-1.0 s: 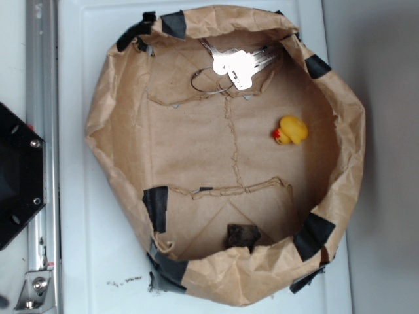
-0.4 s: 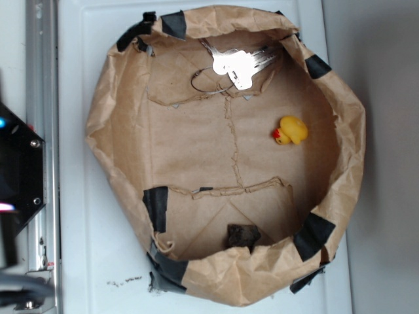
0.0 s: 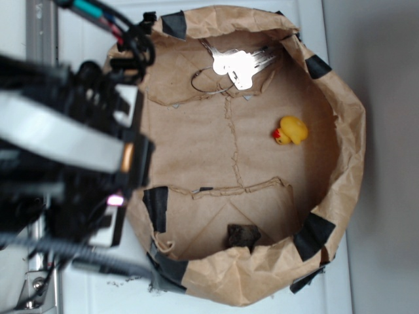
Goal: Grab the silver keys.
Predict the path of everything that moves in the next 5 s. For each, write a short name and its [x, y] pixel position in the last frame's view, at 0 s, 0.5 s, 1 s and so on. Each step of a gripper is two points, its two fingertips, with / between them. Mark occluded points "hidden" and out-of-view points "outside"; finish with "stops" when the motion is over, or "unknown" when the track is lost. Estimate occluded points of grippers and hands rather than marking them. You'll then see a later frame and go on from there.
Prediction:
black robot gripper: [127, 110]/[110, 221] [183, 72]/[189, 174] [206, 68]/[234, 157] [211, 71]/[236, 157] [218, 71]/[238, 153] [222, 63]/[240, 144] [225, 51]/[240, 132] [226, 44]/[238, 123] [225, 54]/[228, 132] [224, 53]/[223, 128] [230, 56]/[222, 120]

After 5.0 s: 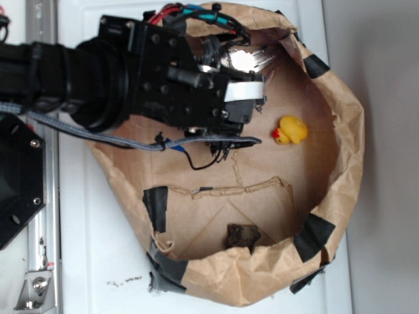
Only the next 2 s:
black robot gripper: [230, 56]/[222, 120] [224, 65]/[219, 98] [214, 76]/[211, 91] [202, 82]/[199, 95] [213, 78]/[210, 93]

